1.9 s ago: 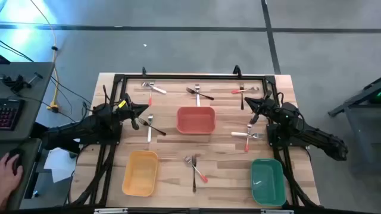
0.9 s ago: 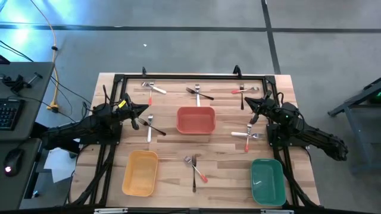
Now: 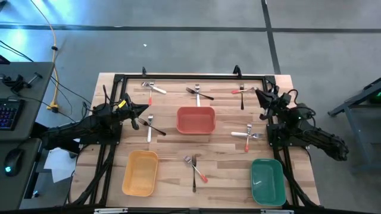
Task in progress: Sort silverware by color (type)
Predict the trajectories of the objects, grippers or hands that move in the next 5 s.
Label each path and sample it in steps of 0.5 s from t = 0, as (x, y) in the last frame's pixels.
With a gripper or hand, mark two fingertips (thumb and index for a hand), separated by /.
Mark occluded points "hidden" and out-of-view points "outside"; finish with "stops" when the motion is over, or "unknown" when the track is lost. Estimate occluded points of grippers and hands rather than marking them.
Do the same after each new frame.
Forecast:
white-handled fork: (248, 135) (248, 135) (248, 135) (248, 135) (247, 135) (245, 134) (247, 138) (250, 142) hidden (266, 182) (266, 182)
robot's right gripper: (255, 90)/(255, 90) (238, 96)/(238, 96) (236, 117)/(238, 113) (242, 136)/(244, 131) (241, 137)/(242, 133) (241, 136)/(241, 135) (235, 136)/(235, 136) (251, 169)/(251, 169) (264, 173)/(264, 173) (260, 175)/(263, 174) (254, 156)/(255, 155)

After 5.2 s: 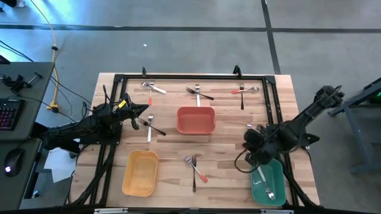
black fork: (152, 127) (152, 127) (152, 127) (152, 127) (152, 127) (152, 127) (152, 124) (152, 129) (148, 148) (142, 171) (142, 173)
robot's left gripper: (148, 106)/(148, 106) (148, 105)/(148, 105) (154, 113)/(154, 113) (154, 120)/(154, 121) (153, 121)/(152, 126) (153, 124)/(152, 128) (153, 124)/(153, 125) (153, 129)/(153, 129) (152, 156)/(152, 156) (143, 172)/(143, 172) (140, 172)/(142, 173)
robot's right gripper: (242, 145)/(242, 145) (215, 138)/(215, 138) (215, 118)/(215, 118) (216, 108)/(216, 108) stops

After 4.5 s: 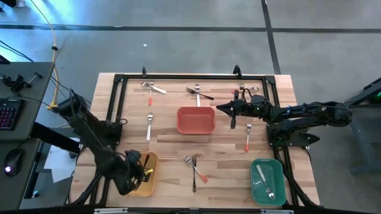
hand on the right: outside outside outside outside outside (276, 209)/(278, 202) (269, 203)/(273, 198) (268, 203)/(272, 197) (259, 204)/(263, 197) (251, 205)/(256, 197) (246, 204)/(252, 196)
robot's left gripper: (143, 172)/(143, 172) (140, 172)/(142, 173) (151, 159)/(151, 159) (168, 141)/(168, 141) (169, 125)/(169, 125) stops
robot's right gripper: (216, 107)/(216, 107) (216, 106)/(216, 106) (214, 108)/(214, 108) (216, 108)/(216, 108) (241, 92)/(243, 89) (248, 92)/(249, 88) (246, 92)/(247, 88) (246, 92)/(247, 90) (240, 91)/(241, 88) (236, 93)/(236, 89) (235, 94)/(235, 90)

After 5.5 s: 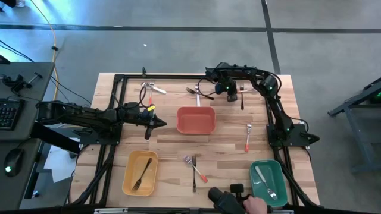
red-handled fork: (243, 90) (236, 84) (238, 92) (238, 92) (238, 92) (238, 92) (238, 92) hidden (219, 83) (210, 93) hidden
hand on the right: (243, 203)/(250, 197) (241, 202)/(246, 195) (242, 205)/(248, 199) (240, 201)/(246, 194) (239, 198)/(243, 190) (238, 198)/(243, 191) (241, 200)/(246, 194) (247, 206)/(251, 200) outside outside outside
robot's right gripper: (236, 94)/(236, 93) (229, 89)/(229, 89) (228, 90)/(228, 89) (227, 90)/(228, 86) (226, 90)/(227, 87) (226, 92)/(226, 89) (225, 91)/(226, 90) (225, 84)/(225, 84) (226, 78)/(226, 78) (207, 89)/(207, 89) (189, 114)/(189, 114)

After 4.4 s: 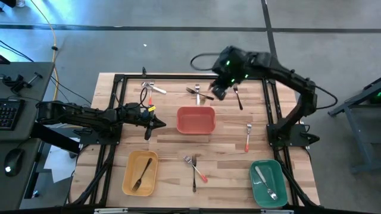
red-handled fork: (210, 93) hidden hidden hidden (204, 115) (201, 119) stops
red plastic bin: (196, 120) (200, 117) (205, 115) (206, 114) (205, 115) stops
robot's left gripper: (166, 125)/(166, 125) (166, 126)/(166, 126) (166, 126)/(166, 126) (166, 126)/(166, 126) (166, 126)/(166, 126) (166, 126)/(166, 126) (166, 124)/(166, 124) (167, 120)/(167, 120) (172, 127)/(172, 127) (180, 139)/(180, 139) (166, 109)/(167, 112)
robot's right gripper: (212, 86)/(212, 86) (189, 111)/(189, 111) (193, 116)/(193, 116) (202, 104)/(202, 104) (206, 109)/(206, 109) (211, 114)/(213, 113) (210, 111)/(210, 110) (204, 115)/(204, 114) (211, 108)/(211, 108) (212, 113)/(212, 113) (212, 114)/(212, 114)

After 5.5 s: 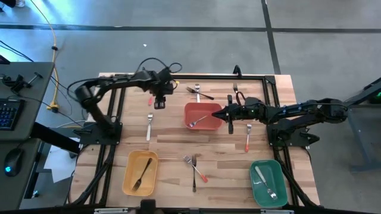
white-handled fork: hidden (154, 88) (154, 88) (154, 88) (154, 88) (154, 88) (154, 88) (155, 88) (159, 90) (161, 91) hidden
hand on the left: outside (145, 204)/(142, 196) (137, 209)/(135, 201) outside outside outside outside outside outside (146, 213)/(147, 207) (146, 213)/(148, 207)
robot's left gripper: (163, 94)/(164, 99) (162, 88)/(162, 93) (160, 86)/(160, 91) (162, 88)/(162, 89) (159, 89)/(159, 89) (162, 90)/(162, 90) (162, 91)/(162, 91) (163, 91)/(163, 91) (170, 96)/(170, 96) (170, 95)/(170, 97) (168, 96)/(168, 100)

